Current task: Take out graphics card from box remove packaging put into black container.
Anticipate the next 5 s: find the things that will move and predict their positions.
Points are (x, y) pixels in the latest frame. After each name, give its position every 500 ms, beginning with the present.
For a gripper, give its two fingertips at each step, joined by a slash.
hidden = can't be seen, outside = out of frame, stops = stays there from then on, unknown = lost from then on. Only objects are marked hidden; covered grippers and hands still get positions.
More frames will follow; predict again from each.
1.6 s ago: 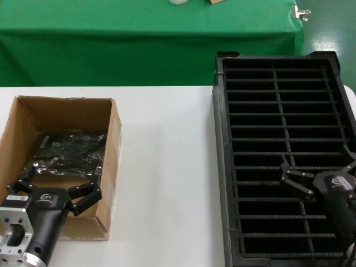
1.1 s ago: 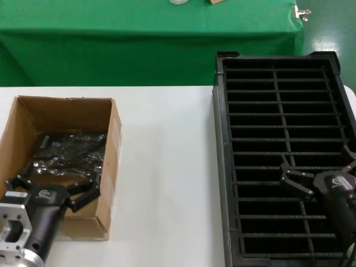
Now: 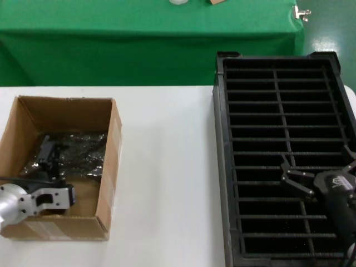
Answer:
graphics card: (73, 150) (74, 150) (74, 150) (75, 150) (72, 147) (71, 146) (68, 141) (68, 123) (99, 131) (130, 139) (154, 145)
translucent anti-static bag: (68, 155) (68, 154) (68, 154) (68, 153) (65, 148) (64, 147) (60, 140) (62, 121) (92, 129) (123, 137) (147, 144)
robot's left gripper: (66, 148)/(72, 195) (69, 130)/(71, 174) (70, 136)/(71, 175) (71, 136)/(73, 160) (69, 144)/(70, 155) (66, 148)/(66, 151) (61, 137)/(61, 140) (44, 104)/(45, 107) (76, 97)/(78, 100) (130, 138)/(132, 142) (131, 139)/(133, 142)
robot's right gripper: (282, 158)/(341, 149) (282, 158)/(341, 149) (282, 158)/(341, 149) (282, 158)/(341, 149) (282, 158)/(341, 149) (282, 158)/(341, 149) (282, 158)/(341, 149) (282, 158)/(341, 149) (282, 158)/(341, 149) (282, 158)/(341, 149) (273, 156)/(331, 145)

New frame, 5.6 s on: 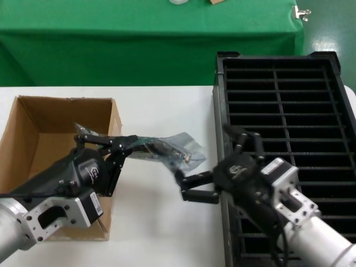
robot's right gripper: (173, 166)/(223, 129) (180, 152)/(225, 119) (203, 152)/(232, 129) (195, 159)/(205, 148) (197, 166)/(200, 162) (181, 169)/(183, 166) (178, 157)/(180, 154) (170, 162)/(171, 158) (167, 168)/(168, 164) (170, 159)/(172, 152) (175, 153)/(176, 150)

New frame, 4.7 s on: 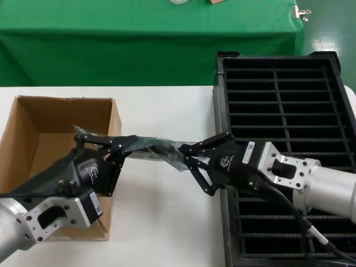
graphics card: (152, 147) (153, 148) (152, 147) (147, 143) (152, 139) (195, 138) (238, 137) (252, 142) (224, 156) (247, 162) (266, 172)
translucent anti-static bag: (142, 148) (145, 149) (146, 150) (141, 147) (138, 140) (144, 139) (149, 137) (152, 136) stops
robot's right gripper: (172, 156)/(174, 151) (174, 155)/(176, 150) (166, 159)/(172, 144) (158, 156)/(163, 145) (171, 146)/(175, 138) (184, 137)/(188, 129) (234, 145)/(237, 136) (304, 160)/(305, 151) (236, 159)/(237, 150) (248, 157)/(248, 148) (281, 169)/(280, 161)

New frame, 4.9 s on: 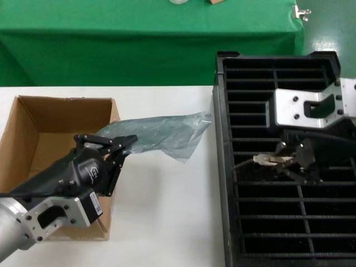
graphics card: (265, 169) (271, 185) (278, 200) (287, 200) (285, 202) (283, 202) (281, 198) (278, 199) (276, 199) (280, 193) (279, 189)
black slotted container: (290, 160) (290, 160) (290, 160) (290, 160) (290, 159) (290, 159) (289, 158) (289, 157) (289, 156) (290, 154) (290, 152)
robot's right gripper: (278, 167)/(277, 159) (289, 176)/(287, 168) (295, 201)/(293, 193) (305, 199)/(303, 190) (301, 199)/(299, 191) (292, 210)/(290, 201) (295, 201)/(293, 192) (291, 194)/(289, 186) (288, 202)/(286, 194) (298, 189)/(296, 181) (293, 189)/(290, 181)

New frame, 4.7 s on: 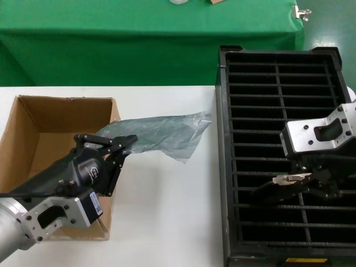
graphics card: (282, 190) (277, 188) (271, 186) (268, 185) (268, 185) (274, 178) (289, 165) (274, 189) (271, 199) (277, 203) (288, 207)
robot's right gripper: (297, 186)/(295, 178) (288, 192)/(286, 184) (283, 179)/(281, 171) (283, 184)/(282, 175) (283, 184)/(282, 175) (288, 177)/(287, 169) (307, 166)/(302, 158) (290, 189)/(285, 181) (284, 201)/(281, 192) (292, 198)/(291, 189) (302, 204)/(301, 196)

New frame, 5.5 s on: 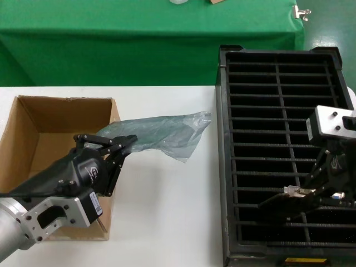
graphics card: (293, 205) (290, 202) (289, 202) (289, 201) (284, 205) (283, 207) stops
translucent anti-static bag: (152, 136) (152, 136) (152, 136) (152, 136) (152, 136) (152, 136) (156, 154) (163, 184) (179, 191) (182, 189) (179, 199)
robot's left gripper: (131, 139)/(133, 142) (131, 139)/(133, 142) (131, 139)/(133, 142) (131, 139)/(133, 142) (131, 139)/(133, 142) (131, 139)/(133, 142) (131, 139)/(132, 143) (138, 179)/(140, 181) (169, 193)/(172, 194) (174, 186)/(178, 186) (149, 150)/(165, 154)
robot's right gripper: (308, 199)/(306, 191) (304, 196)/(303, 188) (301, 197)/(300, 190) (305, 193)/(304, 185) (300, 197)/(298, 189) (302, 200)/(298, 184) (312, 205)/(303, 167) (318, 214)/(303, 155) (321, 217)/(303, 150) stops

